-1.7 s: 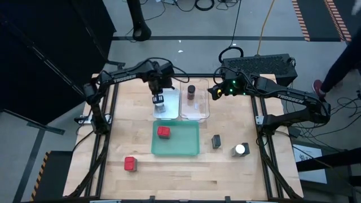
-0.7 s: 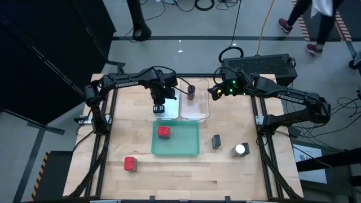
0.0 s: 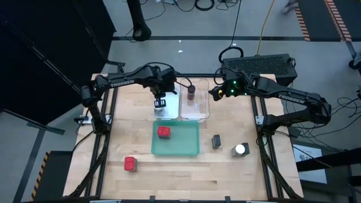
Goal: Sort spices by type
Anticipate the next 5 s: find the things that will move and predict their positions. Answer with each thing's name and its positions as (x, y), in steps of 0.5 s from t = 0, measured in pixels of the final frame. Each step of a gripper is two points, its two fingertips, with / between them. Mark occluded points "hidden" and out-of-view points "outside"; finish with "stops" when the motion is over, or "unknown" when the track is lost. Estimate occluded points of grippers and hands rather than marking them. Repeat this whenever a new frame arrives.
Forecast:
black spice tin: (216, 142) (216, 142) (216, 142) (216, 142) (216, 142) (216, 142) (217, 138) (216, 114) (208, 103) (200, 104) (194, 107)
robot's left gripper: (162, 96)/(162, 96) (170, 82)/(171, 82) (171, 73)/(171, 74) (168, 76)/(168, 76) (167, 77)/(167, 77) (167, 76)/(167, 77) (167, 76)/(168, 76) (168, 75)/(168, 75) (165, 77)/(165, 77) (157, 72)/(157, 72) (155, 70)/(155, 70)
robot's right gripper: (209, 91)/(215, 89) (208, 116)/(213, 116) (215, 131)/(224, 130) (214, 138)/(223, 135) (213, 141)/(222, 138) (213, 143)/(220, 141) (217, 141)/(220, 139) (219, 114)/(221, 111) (212, 101)/(212, 97) (206, 102)/(206, 99) (194, 106)/(195, 103)

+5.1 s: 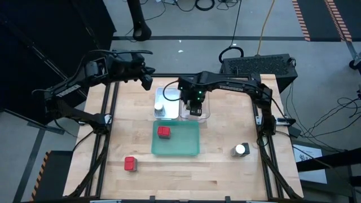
robot's left gripper: (154, 70)/(155, 70) (154, 71)/(154, 71) (153, 72)/(153, 72) (152, 73)/(152, 73) (150, 75)/(150, 75) (150, 74)/(150, 75) (150, 74)/(150, 75) (147, 78)/(148, 78) (140, 120)/(140, 120) (126, 150)/(126, 150) (124, 162)/(124, 162)
robot's right gripper: (194, 107)/(194, 104) (197, 109)/(197, 106) (197, 109)/(197, 106) (198, 111)/(198, 108) (198, 111)/(198, 108) (197, 112)/(198, 107) (199, 110)/(199, 104) (191, 91)/(193, 85) (198, 67)/(202, 61) (191, 60)/(195, 54) (187, 59)/(191, 54)

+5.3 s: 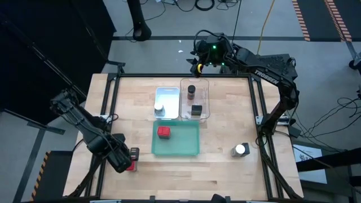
red-lidded spice tin: (130, 164) hidden hidden hidden hidden hidden hidden (161, 124) (162, 128) (165, 135) (166, 139)
robot's left gripper: (123, 159)/(126, 159) (121, 162)/(133, 162) (123, 163)/(134, 163) (123, 161)/(134, 161) (127, 163)/(138, 163) (128, 162)/(136, 163) (123, 154)/(131, 157) (151, 127)/(157, 132) (157, 122)/(157, 130) (165, 129)/(164, 138) (161, 135)/(161, 143)
robot's right gripper: (187, 59)/(191, 53) (187, 59)/(191, 53) (188, 60)/(191, 54) (188, 60)/(191, 54) (188, 60)/(191, 54) (188, 60)/(191, 54) (191, 63)/(195, 57) (197, 64)/(201, 59) (200, 68)/(203, 62) (201, 70)/(205, 65) (209, 76)/(213, 71)

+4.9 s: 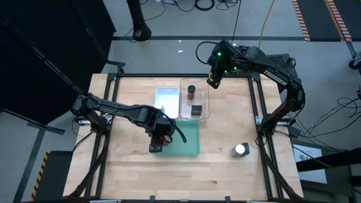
robot's left gripper: (162, 134)/(161, 143) (162, 138)/(161, 146) (165, 138)/(164, 147) (167, 137)/(166, 146) (166, 137)/(166, 146) (164, 127)/(164, 133) (155, 104)/(155, 104) (150, 109)/(150, 109) (147, 116)/(147, 116) (144, 116)/(144, 116) (143, 113)/(143, 113)
robot's right gripper: (209, 76)/(212, 71) (217, 76)/(220, 71) (218, 75)/(222, 69) (218, 74)/(222, 69) (218, 74)/(222, 69) (213, 80)/(215, 75) (193, 100)/(194, 100) (180, 135)/(180, 135) (181, 148)/(181, 148) (177, 141)/(177, 141) (172, 139)/(172, 139)

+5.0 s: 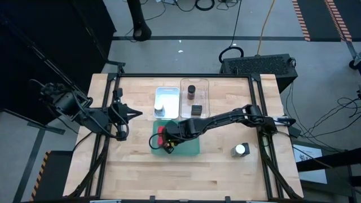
white-capped spice jar: (238, 151) (238, 151) (238, 151) (238, 151) (238, 151) (238, 151) (238, 151) (238, 151) (235, 148) (217, 132) (198, 105)
robot's left gripper: (143, 113)/(143, 113) (142, 113)/(142, 113) (143, 115)/(143, 115) (149, 111)/(149, 112) (162, 106)/(162, 107) (164, 102)/(164, 103) (165, 99)/(165, 100) (165, 97)/(165, 97) (165, 97)/(165, 97) (171, 98)/(171, 102) (188, 102)/(189, 113)
robot's right gripper: (172, 139)/(172, 139) (174, 137)/(174, 137) (194, 129)/(194, 129) (222, 129)/(222, 129) (243, 147)/(243, 147) (242, 148)/(243, 148) (235, 151)/(244, 149) (230, 153)/(240, 150) (231, 150)/(238, 149) (220, 135)/(226, 133) (204, 104)/(208, 102)

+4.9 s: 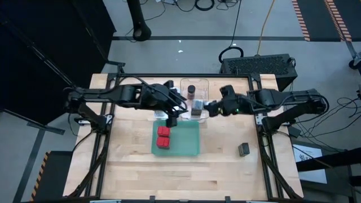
white-capped spice jar: (199, 105) (198, 105) (198, 105) (197, 105) (197, 104) (197, 104) (197, 103) (197, 103) (197, 99) (191, 88) (192, 89)
robot's left gripper: (186, 100)/(187, 111) (189, 96)/(191, 106) (193, 98)/(193, 109) (192, 98)/(193, 108) (193, 99)/(193, 110) (189, 95)/(190, 107) (194, 92)/(195, 106) (195, 99)/(195, 108) (195, 96)/(195, 105) (194, 84)/(194, 95) (196, 85)/(194, 96)
robot's right gripper: (206, 107)/(211, 106) (198, 104)/(203, 102) (198, 105)/(202, 104) (198, 105)/(202, 104) (198, 105)/(203, 103) (198, 103)/(203, 101) (197, 101)/(201, 100) (196, 102)/(200, 100) (204, 96)/(209, 90) (195, 102)/(199, 90) (191, 99)/(194, 85)

